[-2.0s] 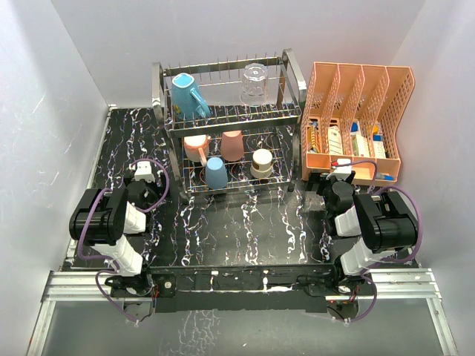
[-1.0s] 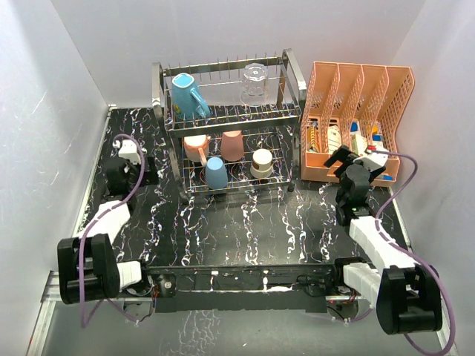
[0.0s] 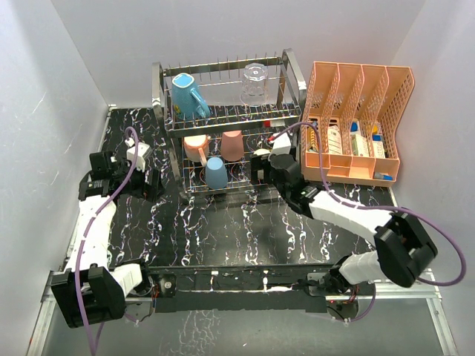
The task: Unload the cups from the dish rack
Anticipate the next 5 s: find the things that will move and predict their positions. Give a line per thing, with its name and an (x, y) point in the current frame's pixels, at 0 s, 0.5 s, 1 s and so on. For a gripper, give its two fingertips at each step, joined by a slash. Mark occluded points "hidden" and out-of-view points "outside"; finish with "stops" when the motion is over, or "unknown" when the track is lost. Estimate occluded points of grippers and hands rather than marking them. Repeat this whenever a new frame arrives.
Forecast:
cream cup with brown band: (261, 164) (261, 164) hidden hidden (230, 178) (197, 202) (183, 208) (173, 197) (153, 179) (142, 159) (138, 154)
robot's left gripper: (144, 181)/(166, 190) (153, 179)/(171, 193) (156, 178)/(173, 194) (156, 176)/(173, 196) (159, 180)/(175, 203) (164, 185)/(176, 212) (169, 191)/(177, 210) (166, 192)/(167, 194) (138, 183)/(140, 184) (131, 164)/(134, 164) (127, 154)/(139, 155)
robot's right gripper: (252, 166)/(277, 161) (249, 161)/(274, 156) (251, 161)/(270, 157) (252, 163)/(270, 159) (239, 168)/(256, 166) (200, 190)/(209, 197) (184, 200)/(189, 213) (191, 183)/(197, 199) (221, 175)/(241, 182) (236, 181)/(261, 182) (239, 182)/(265, 181)

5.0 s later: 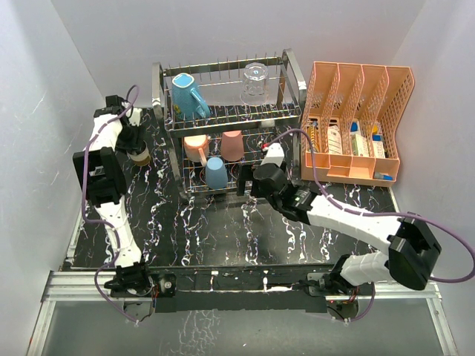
small blue cup: (216, 174) (216, 174) (216, 173) (216, 171) (217, 170) (213, 168) (213, 168) (214, 167) (205, 172) (196, 188) (188, 208)
robot's left gripper: (126, 153)/(139, 155) (102, 134)/(127, 137) (123, 171)/(146, 175) (133, 178)/(153, 186) (142, 182)/(160, 194) (154, 184)/(168, 204) (156, 183)/(169, 204) (156, 185)/(169, 206) (157, 185)/(169, 206) (157, 185)/(170, 207) (158, 191)/(171, 215)
robot's right gripper: (237, 181)/(263, 180) (216, 170)/(242, 165) (212, 176)/(237, 169) (210, 180)/(232, 172) (217, 177)/(234, 171) (218, 171)/(228, 168) (211, 182)/(231, 174) (214, 177)/(224, 170) (218, 167)/(220, 166) (210, 184)/(212, 183) (199, 208)/(202, 207)

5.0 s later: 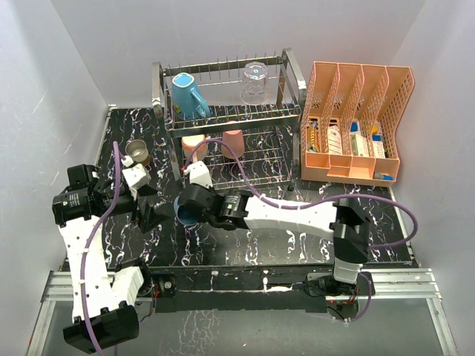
small blue cup: (187, 210) (173, 217) (167, 218) (164, 220) (162, 227) (153, 224) (134, 195) (124, 174) (120, 165) stops
robot's left gripper: (158, 191)/(171, 215) (154, 201)/(169, 223) (153, 203)/(164, 218) (156, 209)/(159, 212) (154, 219)/(157, 223) (147, 219)/(148, 220) (122, 189)/(123, 190) (108, 168)/(109, 168) (106, 163)/(122, 166) (95, 148)/(119, 154) (120, 174)/(140, 178)
robot's right gripper: (198, 208)/(201, 207) (183, 216)/(186, 215) (175, 218)/(177, 217) (171, 223)/(173, 223) (170, 229)/(174, 229) (160, 219)/(174, 218) (202, 188)/(218, 190) (229, 174)/(246, 176) (227, 174)/(247, 176) (205, 166)/(224, 165) (192, 167)/(209, 163)

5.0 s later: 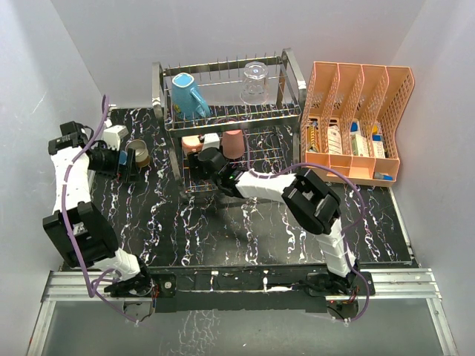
peach mug with handle: (193, 146) (194, 145) (200, 148) (215, 157) (221, 165) (218, 179) (209, 196) (195, 208) (187, 223) (185, 236) (191, 233)
robot's left gripper: (121, 175)/(141, 179) (128, 182)/(148, 188) (132, 184)/(151, 190) (149, 188)/(164, 203) (165, 187)/(177, 207) (173, 185)/(183, 212) (176, 178)/(184, 206) (182, 187)/(186, 205) (184, 204)/(184, 206) (182, 225)/(183, 227) (184, 208)/(188, 228)
robot's right gripper: (191, 168)/(209, 163) (193, 158)/(203, 156) (201, 158)/(205, 157) (219, 173)/(223, 172) (223, 177)/(226, 177) (224, 196)/(227, 197) (211, 209)/(212, 212) (194, 216)/(195, 219) (191, 218)/(194, 231) (232, 184)/(244, 195) (245, 172)/(264, 177)

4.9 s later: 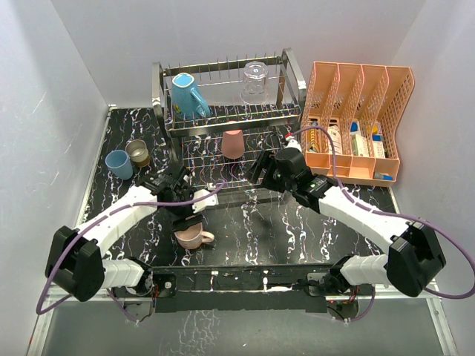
tall pink tumbler: (232, 142) (232, 142) (232, 140) (232, 130) (232, 129) (228, 128) (229, 128) (231, 138) (230, 160) (241, 173) (233, 185)
robot's left gripper: (183, 214)/(186, 229) (182, 208)/(185, 234) (170, 202)/(177, 227) (170, 199)/(176, 226) (171, 192)/(179, 220) (173, 193)/(180, 222) (174, 193)/(181, 221) (174, 192)/(180, 221) (173, 185)/(181, 215) (181, 178)/(188, 208) (207, 176)/(209, 206)
robot's right gripper: (245, 175)/(263, 181) (232, 158)/(256, 154) (222, 147)/(245, 140) (230, 143)/(236, 141) (226, 151)/(249, 146) (219, 134)/(241, 129) (222, 132)/(240, 128) (221, 142)/(240, 136) (217, 170)/(238, 164) (225, 176)/(242, 176) (218, 183)/(223, 196)

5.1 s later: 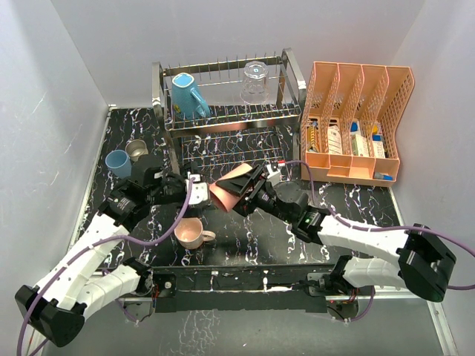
tall pink tumbler: (232, 187) (228, 195) (226, 195) (219, 194) (218, 200) (221, 210) (222, 214) (226, 214) stops
robot's left gripper: (207, 175)/(210, 204) (211, 179)/(215, 193) (213, 183)/(214, 185) (204, 180)/(205, 182) (208, 187)/(208, 189) (214, 199)/(214, 200) (218, 197)/(217, 208) (220, 174)/(221, 202) (185, 174)/(194, 202) (186, 182)/(195, 209) (187, 184)/(195, 212)
robot's right gripper: (217, 183)/(221, 197) (216, 188)/(216, 206) (217, 182)/(215, 204) (251, 201)/(260, 221) (259, 210)/(273, 226) (270, 187)/(289, 200) (279, 186)/(301, 198) (288, 161)/(312, 169) (271, 86)/(301, 88) (241, 71)/(272, 68) (239, 79)/(269, 73)

